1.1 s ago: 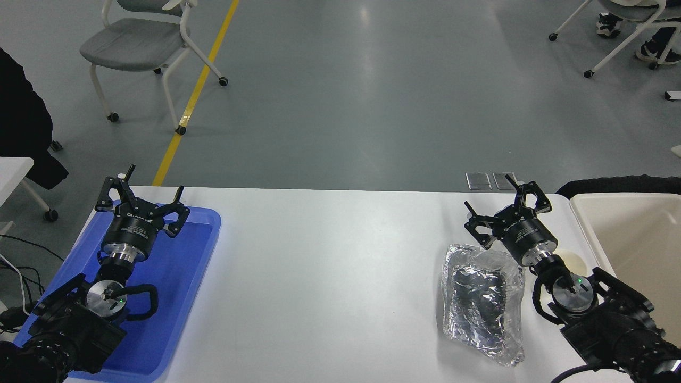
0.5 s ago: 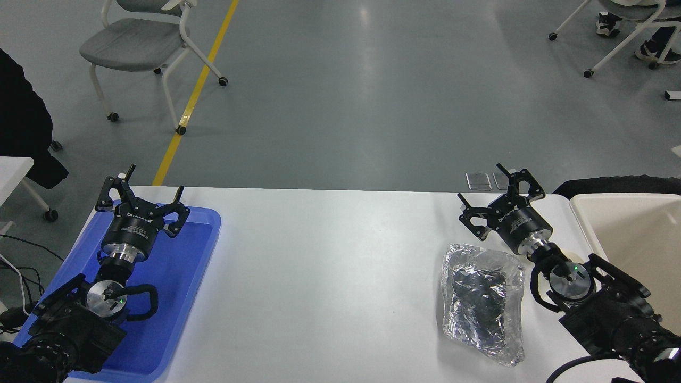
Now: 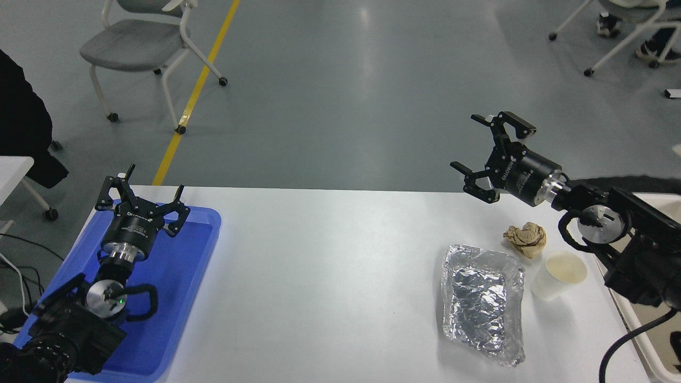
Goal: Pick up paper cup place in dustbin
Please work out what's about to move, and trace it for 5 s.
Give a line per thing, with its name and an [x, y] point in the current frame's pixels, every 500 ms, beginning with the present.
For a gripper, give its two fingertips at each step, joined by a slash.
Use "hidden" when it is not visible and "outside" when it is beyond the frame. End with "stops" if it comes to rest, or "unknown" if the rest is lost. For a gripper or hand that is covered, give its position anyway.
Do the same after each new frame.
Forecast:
white paper cup: [559, 274] [559, 274] [559, 274] [559, 274] [559, 274] [559, 274] [559, 274] [559, 274] [559, 274] [557, 272] [569, 244]
robot's right gripper: [470, 119]/[452, 163] [447, 124]/[470, 159] [477, 184]/[524, 190] [525, 218]/[585, 220] [534, 229]/[599, 231] [559, 227]/[623, 226] [596, 229]/[654, 226] [579, 255]/[630, 257] [573, 271]/[595, 273] [577, 273]/[577, 273] [585, 246]/[585, 246]

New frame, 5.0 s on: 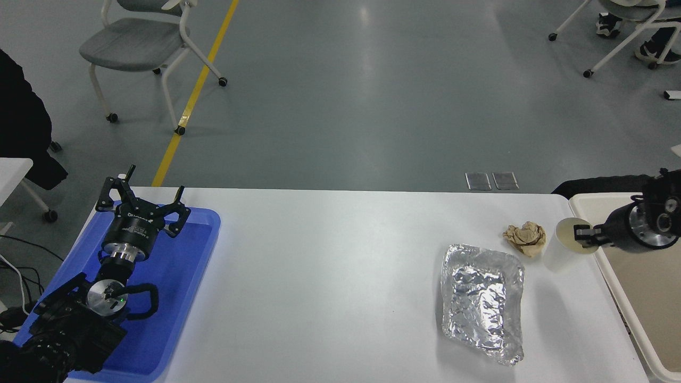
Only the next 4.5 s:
white paper cup: [569, 244] [594, 201] hidden hidden [664, 252] [654, 267] [644, 282] hidden hidden hidden
robot's right gripper: [586, 245]/[586, 245] [624, 188]/[624, 188] [643, 173]/[643, 173] outside outside [675, 280]/[675, 280] [650, 265]/outside [607, 187]/[656, 203] [515, 195]/[566, 191] [476, 225]/[533, 218]

